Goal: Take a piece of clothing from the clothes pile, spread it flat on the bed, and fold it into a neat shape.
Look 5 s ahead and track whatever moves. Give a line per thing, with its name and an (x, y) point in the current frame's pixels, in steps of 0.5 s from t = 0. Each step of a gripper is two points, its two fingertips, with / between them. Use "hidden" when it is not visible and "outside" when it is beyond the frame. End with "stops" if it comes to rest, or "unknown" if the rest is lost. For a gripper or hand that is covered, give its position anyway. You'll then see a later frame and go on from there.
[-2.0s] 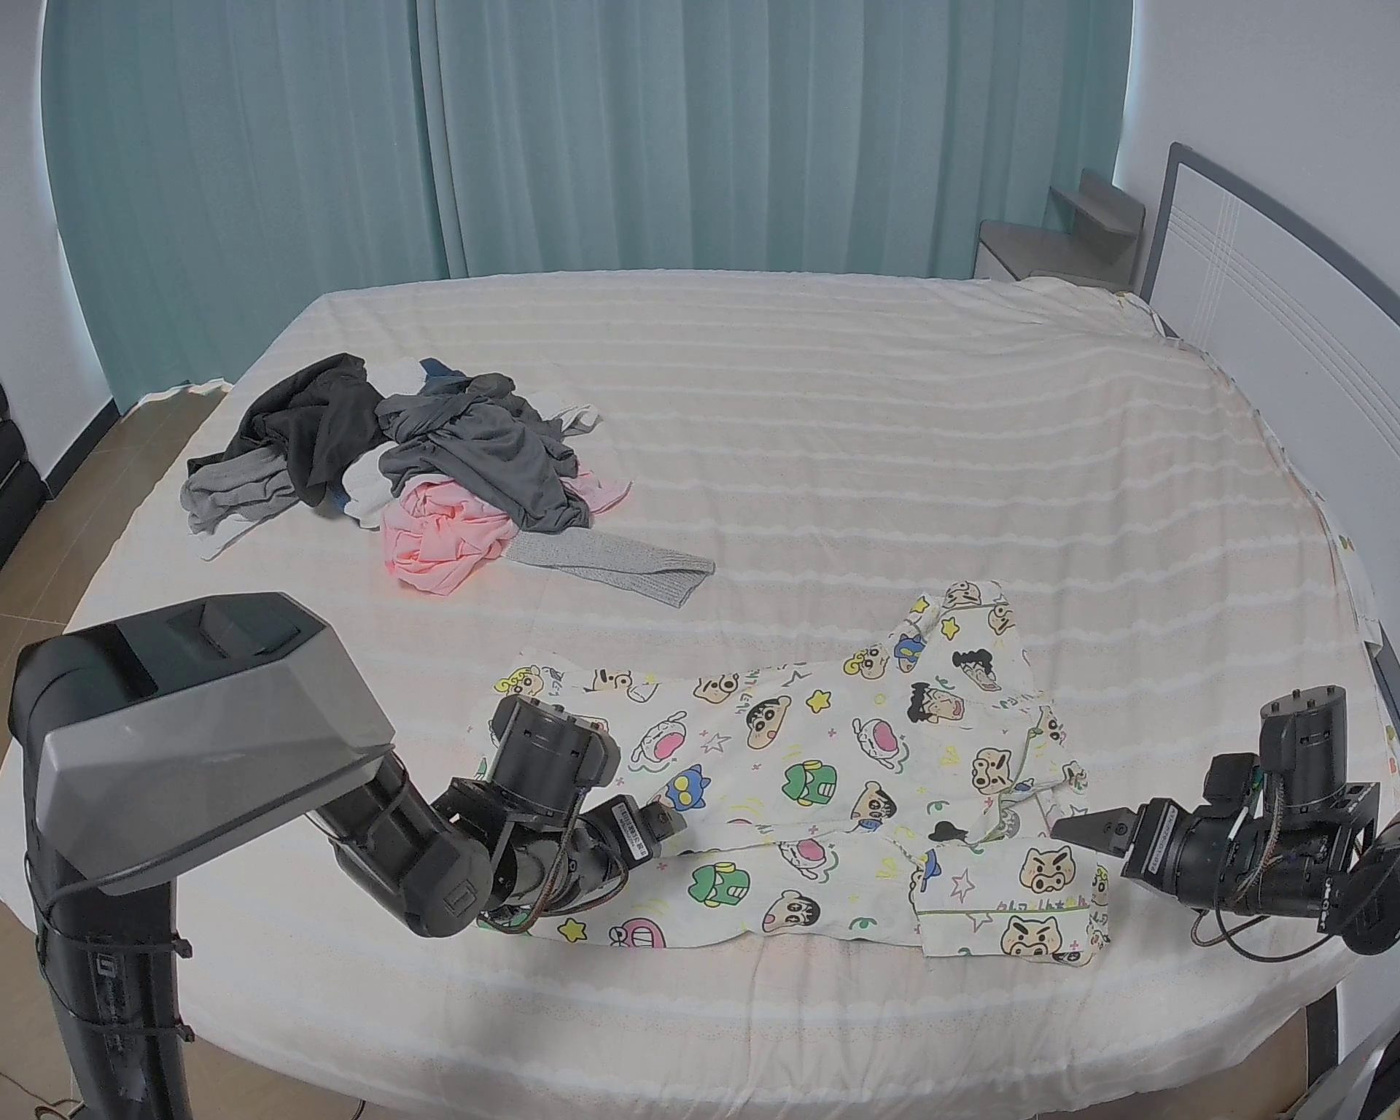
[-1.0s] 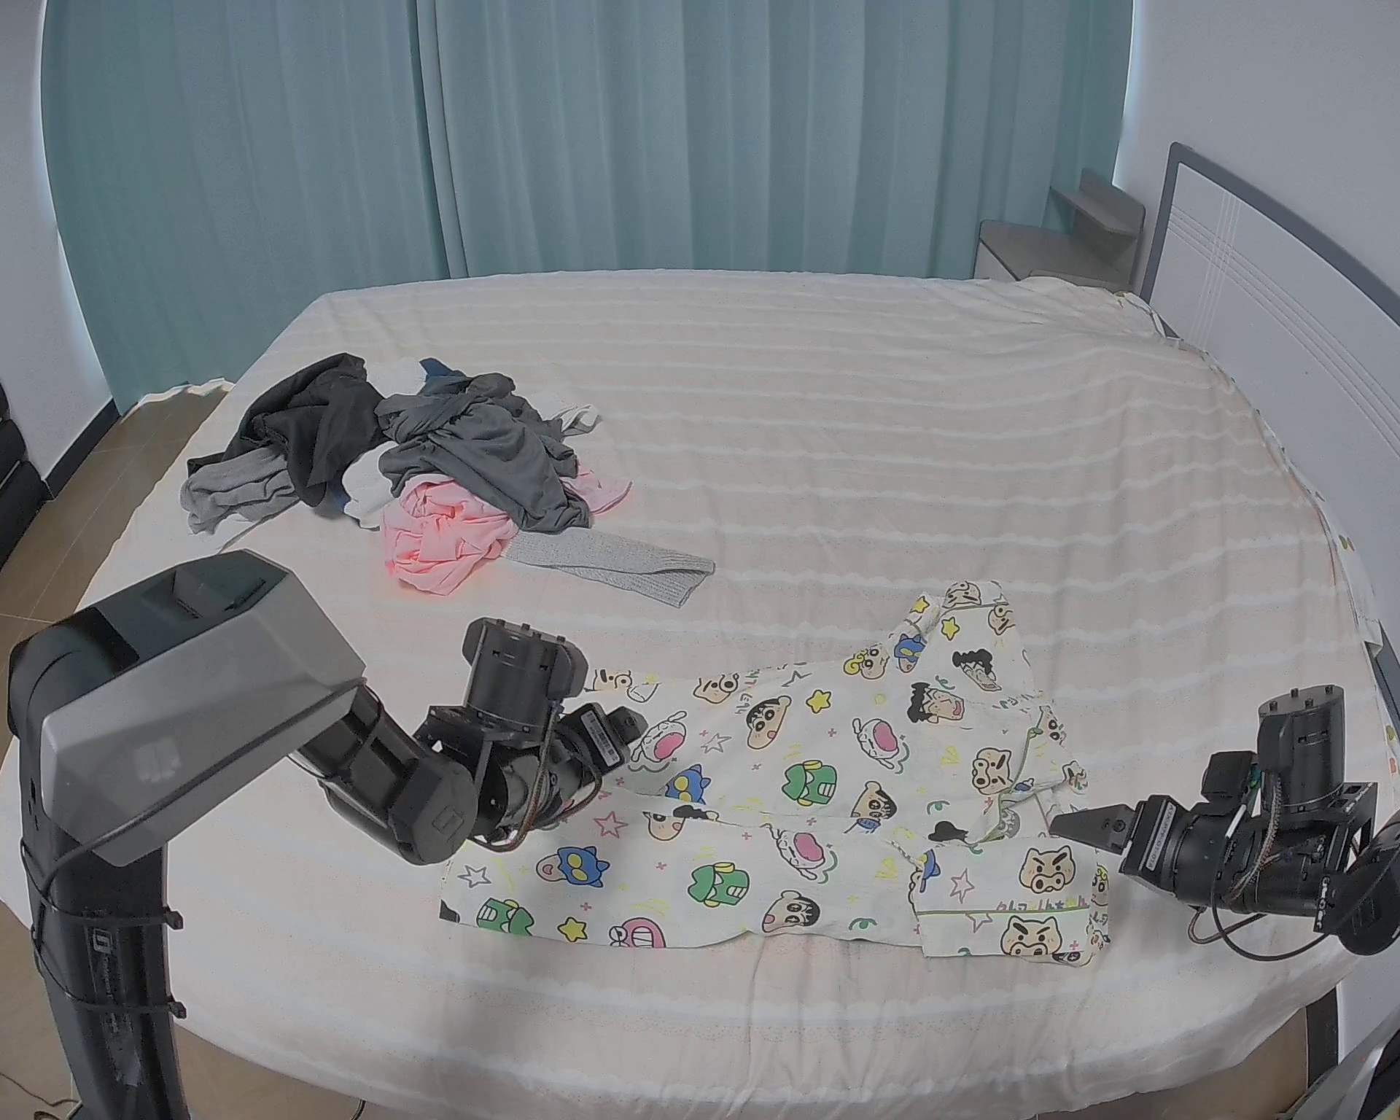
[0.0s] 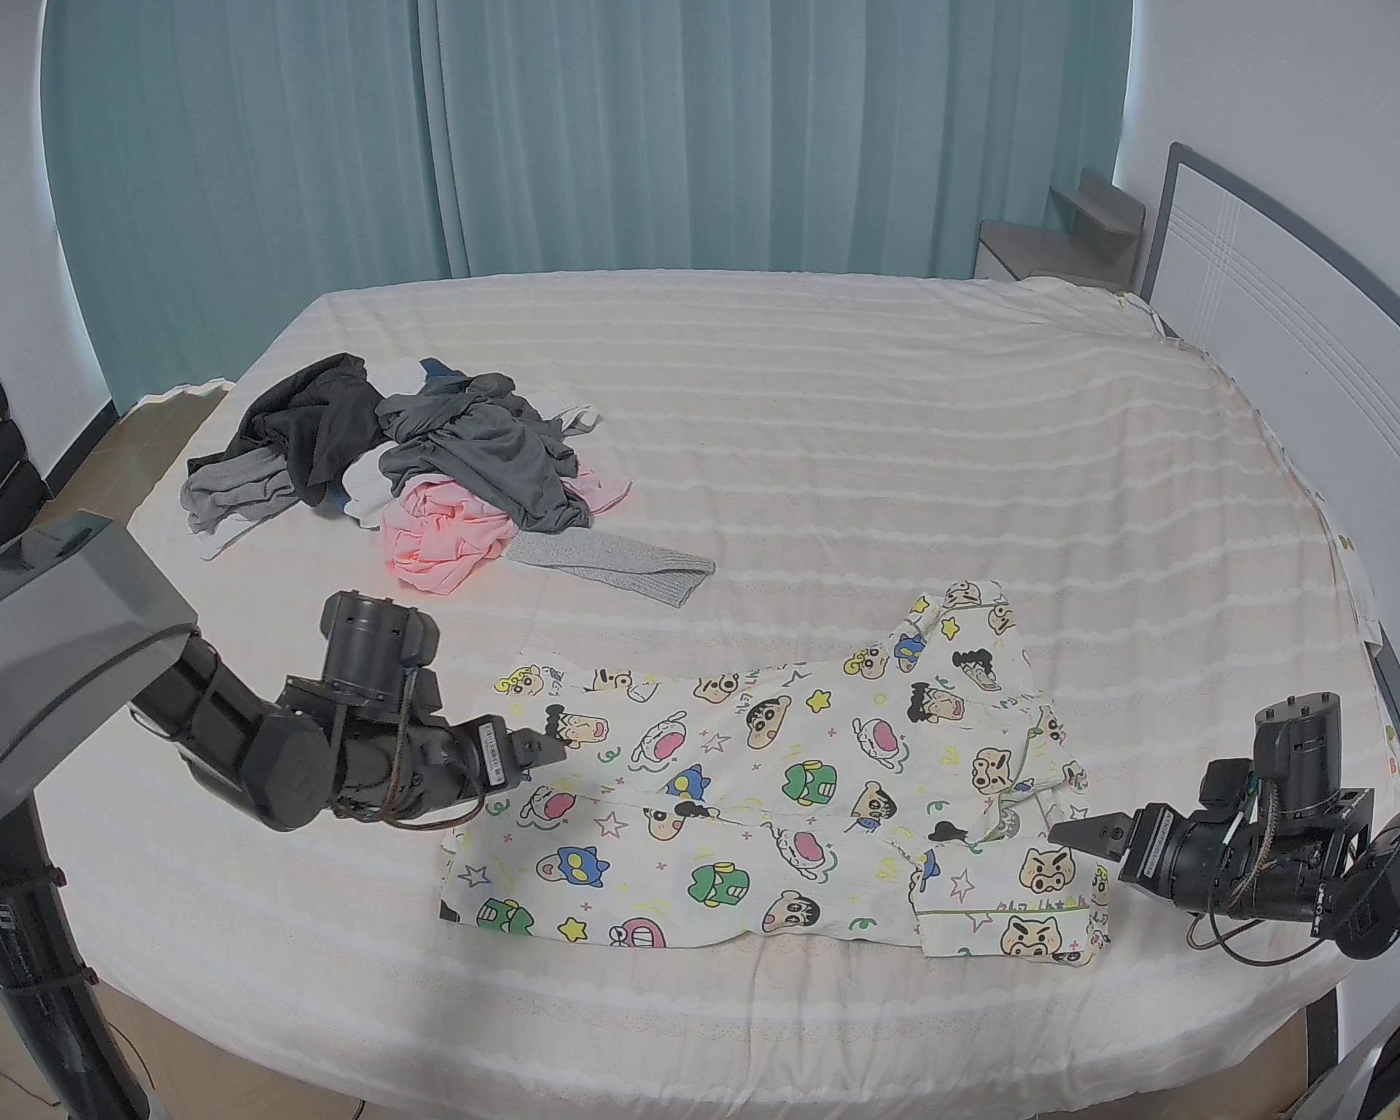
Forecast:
robot's left gripper: (464, 779)/(557, 749) (438, 816)/(526, 802) (461, 805)/(545, 805) (471, 816)/(554, 816) (507, 828)/(511, 828) (499, 836)/(502, 836) (489, 876)/(493, 877) (488, 904)/(491, 904) (482, 907)/(486, 908) (451, 907)/(514, 916) (395, 877)/(475, 864)

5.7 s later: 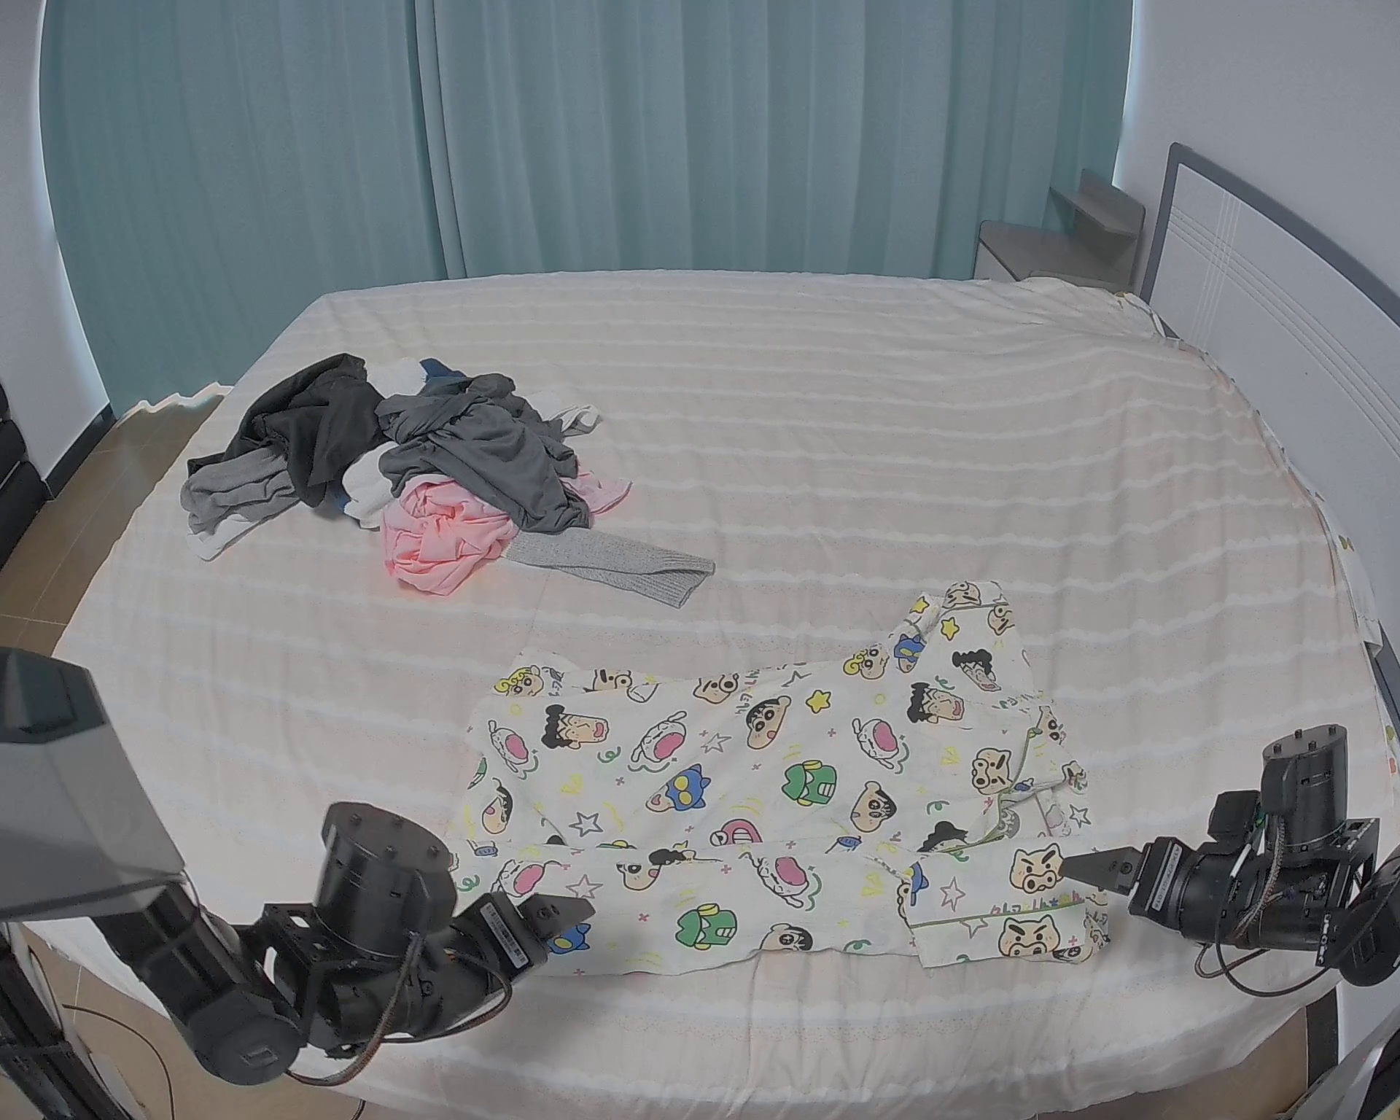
robot's left gripper: (500, 970)/(583, 907) (487, 999)/(573, 940) (488, 976)/(570, 916) (484, 954)/(561, 894) (500, 903)/(506, 897) (494, 894)/(497, 891) (492, 897)/(495, 895) stops
robot's right gripper: (1064, 853)/(1131, 890) (1066, 858)/(1133, 894) (1066, 859)/(1130, 900) (1060, 869)/(1125, 909) (1056, 880)/(1123, 920) (1068, 896)/(1145, 914) (1065, 878)/(1133, 873) (1048, 866)/(1105, 863) (1051, 876)/(1104, 868) (1037, 884)/(1087, 875) (1053, 888)/(1057, 888)

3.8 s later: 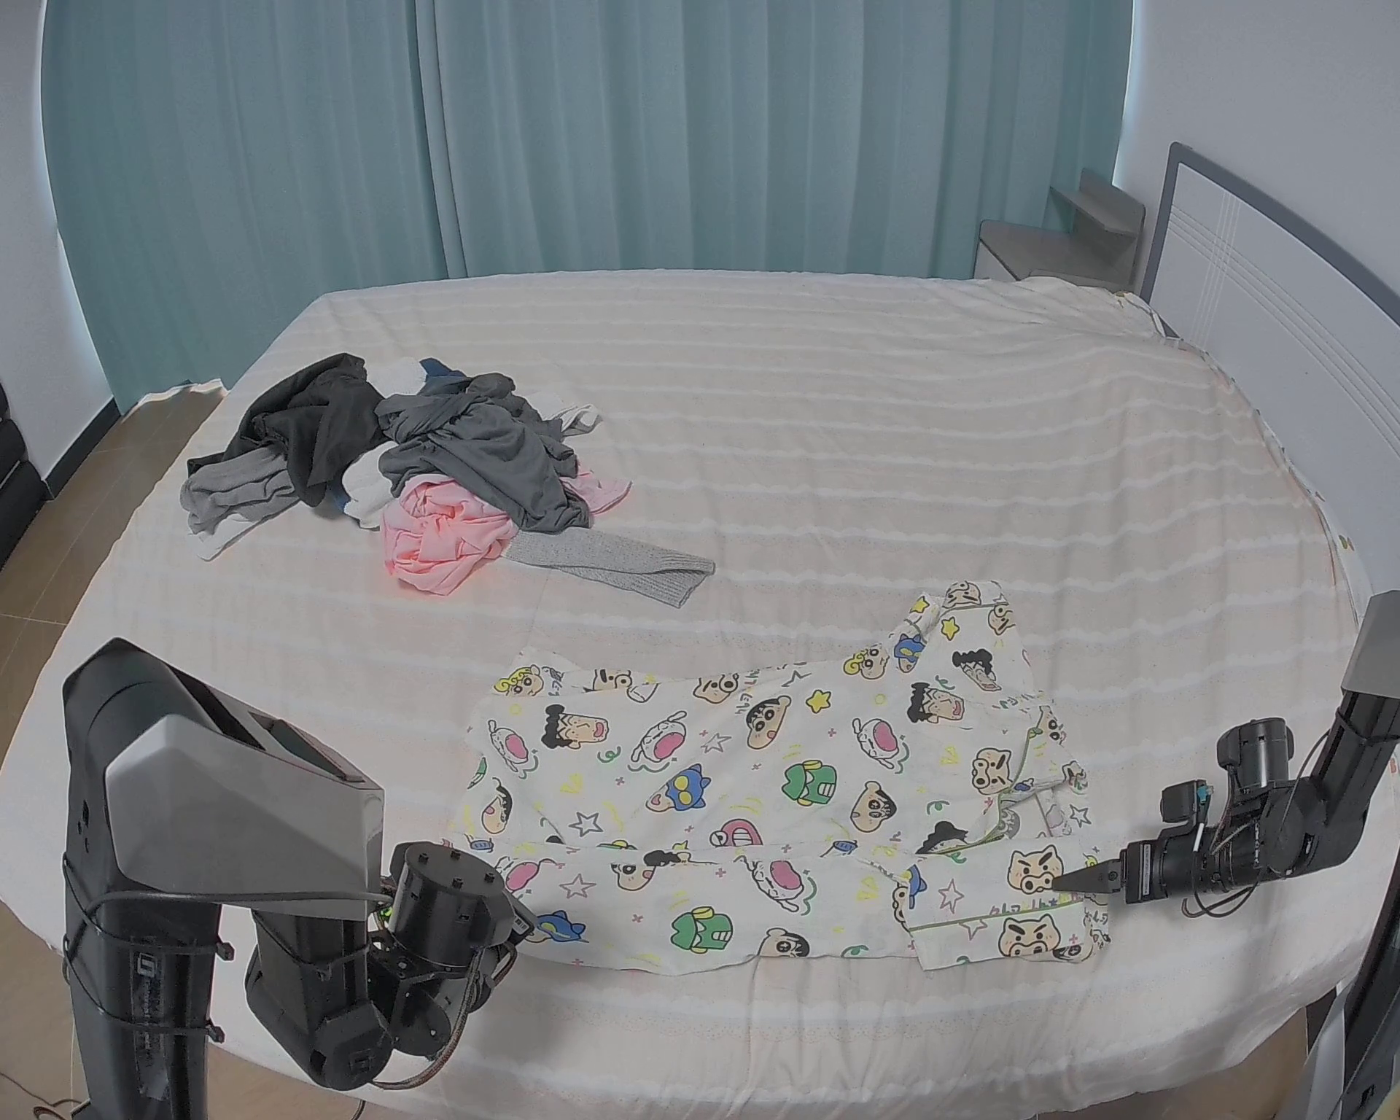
white cartoon-print shirt: (787, 812) (787, 812) (787, 812) (787, 813) (791, 819) (792, 827) (791, 832) (790, 835) (790, 838) (790, 838) (791, 868)
robot's left gripper: (491, 901)/(495, 898) (492, 903)/(495, 900) (495, 905)/(498, 902) (491, 914)/(495, 911) (484, 934)/(488, 931) (472, 942)/(476, 940) (471, 948)/(474, 946) (477, 942)/(484, 937) (430, 965)/(510, 913) (406, 913)/(482, 853) (409, 859)/(483, 793)
robot's right gripper: (1055, 872)/(1110, 865) (1045, 878)/(1096, 870) (1035, 889)/(1071, 882) (1056, 892)/(1058, 891) (1068, 911)/(1071, 910) (1082, 906)/(1085, 905) (1085, 919)/(1088, 918) (1085, 915)/(1089, 914) (1072, 915)/(1124, 904) (1121, 869)/(1175, 858) (1137, 837)/(1193, 828)

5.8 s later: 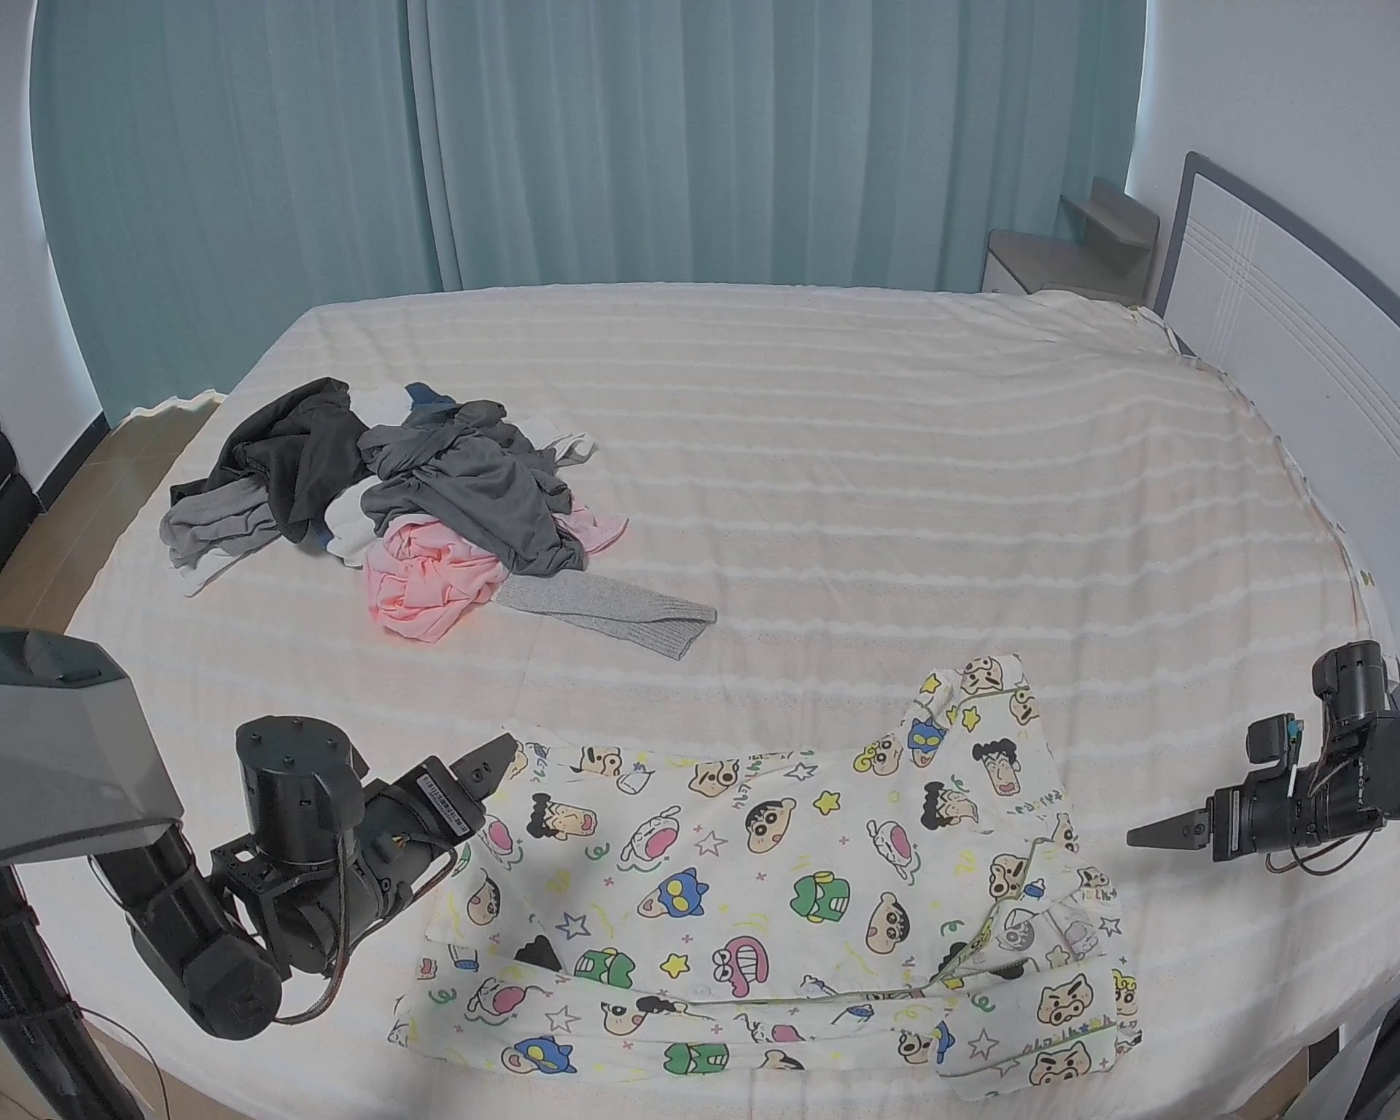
robot's left gripper: (421, 796)/(501, 739) (440, 793)/(526, 768) (469, 736)/(550, 720) (481, 746)/(558, 734) (496, 758)/(566, 748) (523, 757)/(527, 756) (495, 709)/(499, 708) (508, 713)/(512, 712) (510, 716)/(514, 715) (511, 718)/(515, 717) (502, 706)/(507, 705)
robot's right gripper: (1130, 827)/(1186, 815) (1130, 830)/(1185, 818) (1128, 839)/(1184, 826) (1130, 844)/(1187, 828) (1127, 850)/(1183, 833) (1118, 802)/(1174, 797) (1065, 724)/(1123, 731) (1000, 718)/(1058, 728) (972, 719)/(1027, 727) (979, 727)/(993, 728) (1000, 692)/(1003, 692)

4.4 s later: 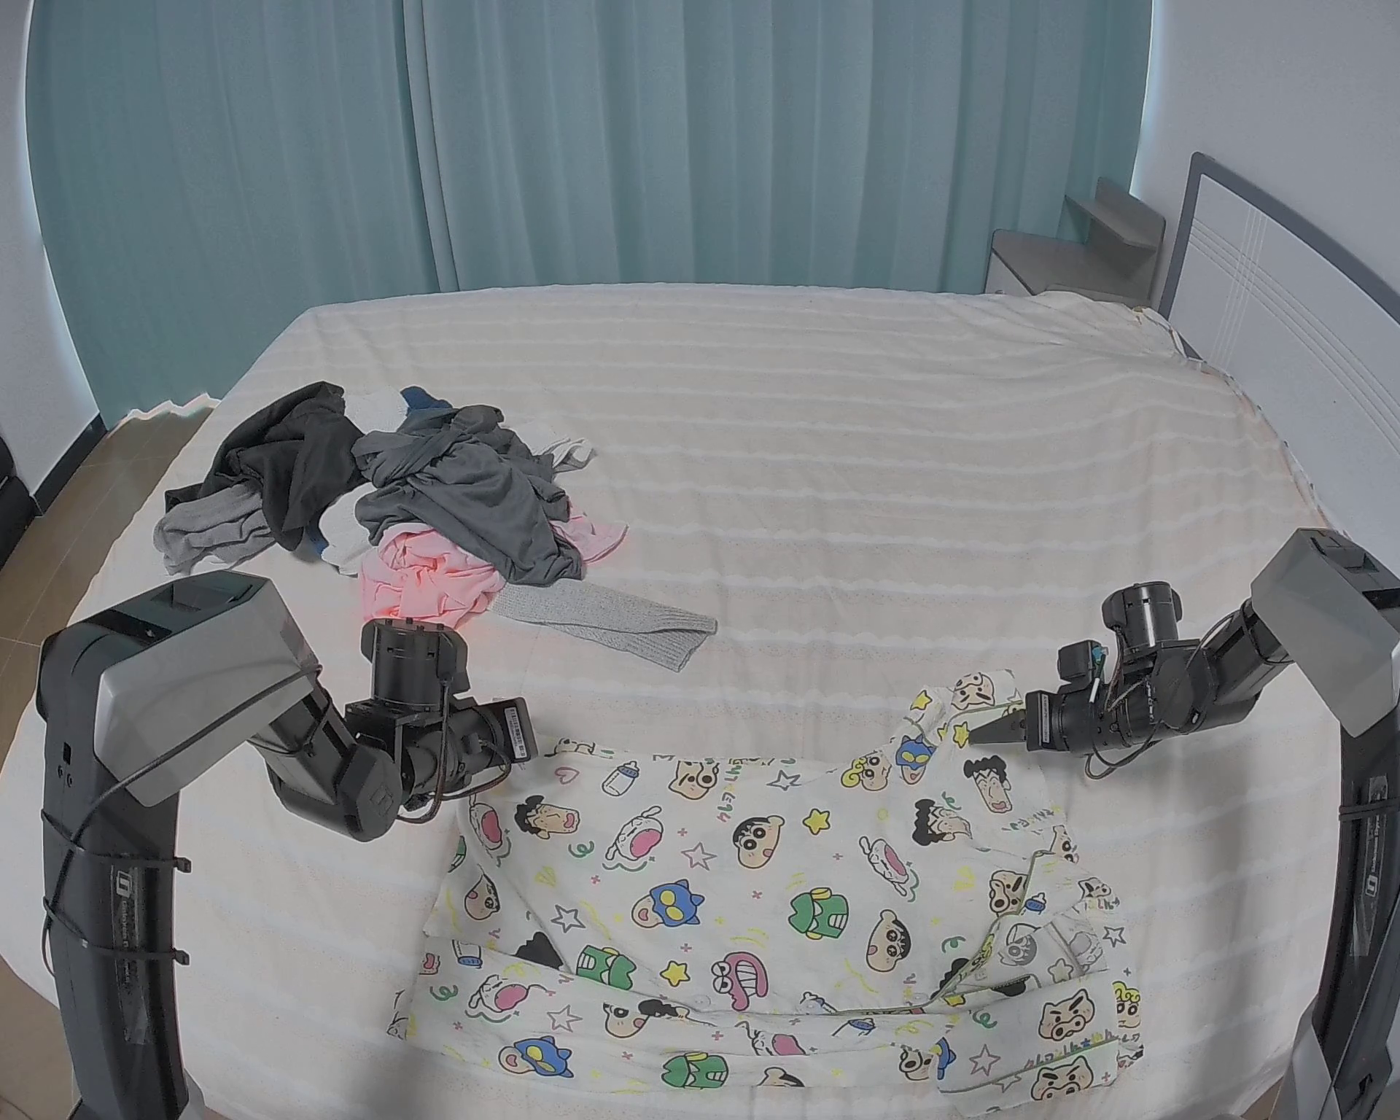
white cartoon-print shirt: (785, 917) (784, 913) (784, 910) (783, 908) (783, 908) (782, 905) (780, 895) (779, 879) (779, 880) (779, 894) (777, 913)
robot's left gripper: (511, 717)/(515, 716) (507, 710)/(511, 709) (493, 677)/(497, 676) (492, 678)/(496, 676) (492, 680)/(497, 679) (494, 680)/(498, 679) (490, 656)/(494, 655) (484, 637)/(488, 636) (473, 653)/(478, 652) (477, 686)/(481, 685) (467, 710)/(472, 710)
robot's right gripper: (968, 726)/(1003, 730) (995, 701)/(998, 702) (1015, 669)/(1018, 669) (1001, 695)/(1020, 700) (961, 717)/(1009, 729) (950, 734)/(962, 736) (965, 701)/(967, 702) (969, 661)/(971, 661) (990, 669)/(992, 670) (1012, 695)/(1014, 696) (1025, 765)/(1026, 765)

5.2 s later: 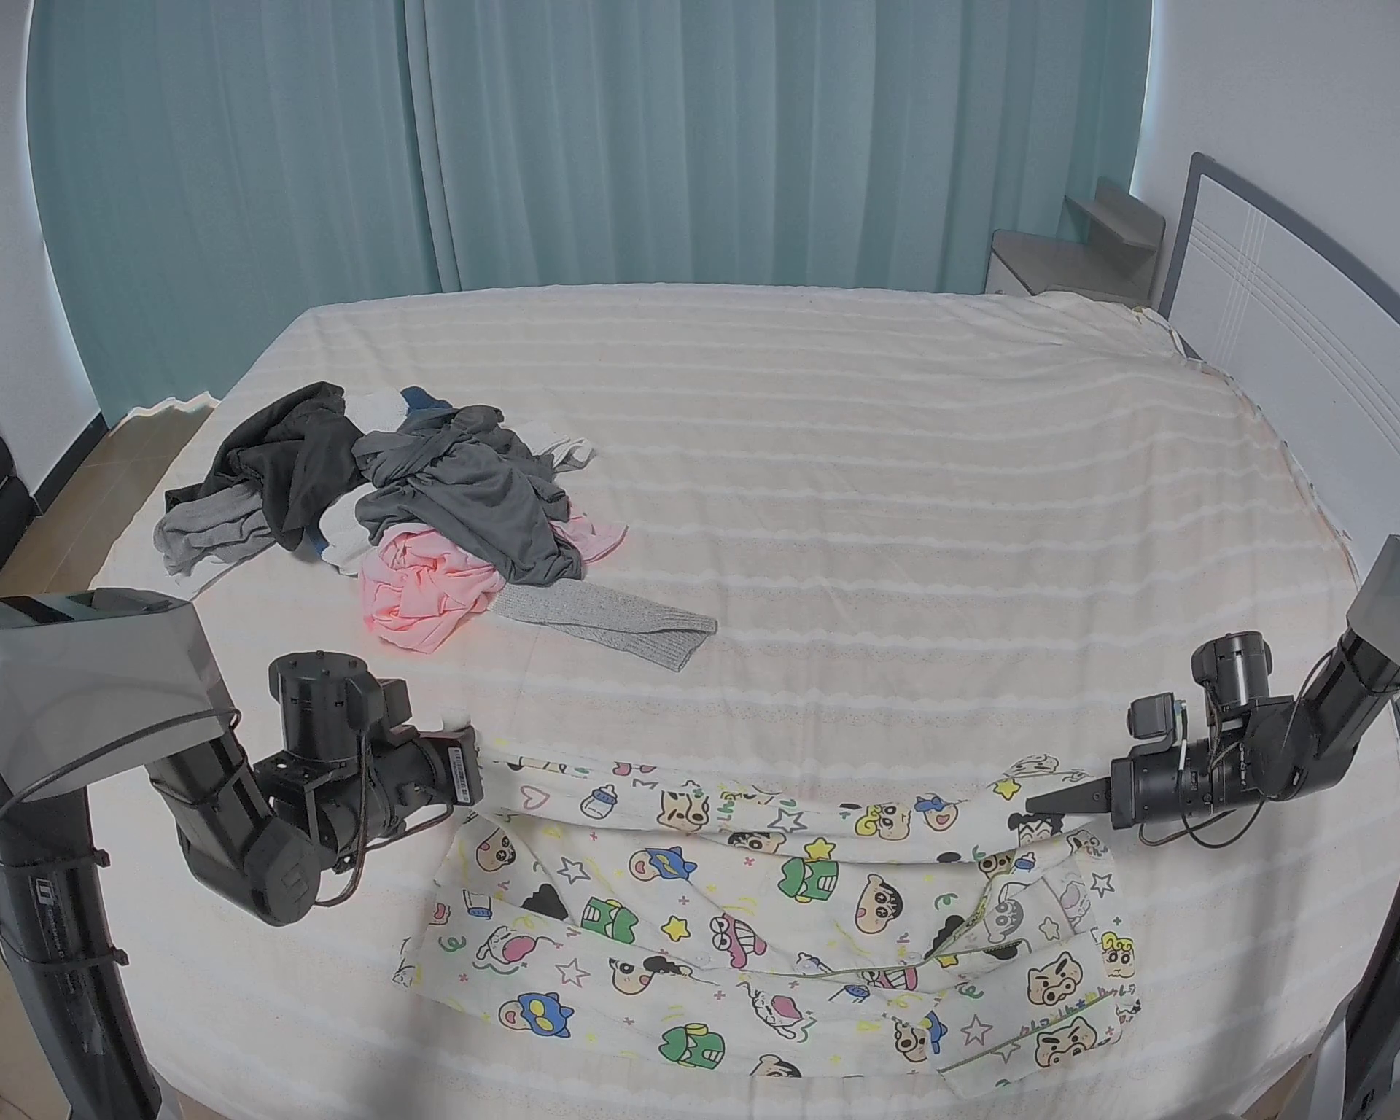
robot's left gripper: (460, 728)/(465, 728) (458, 786)/(463, 786) (465, 826)/(469, 827) (467, 855)/(472, 856) (454, 844)/(458, 844) (452, 845)/(456, 844) (405, 866)/(491, 846) (347, 848)/(448, 846) (319, 857)/(411, 827) stops
robot's right gripper: (1027, 794)/(1029, 794) (1017, 852)/(1019, 851) (1019, 892)/(1020, 891) (1022, 909)/(1025, 908) (1020, 910)/(1063, 897) (1056, 841)/(1100, 830) (1051, 837)/(1095, 824) (1029, 829)/(1083, 810) (1028, 837)/(1045, 830) (1074, 831)/(1077, 830) (1057, 840)/(1076, 834)

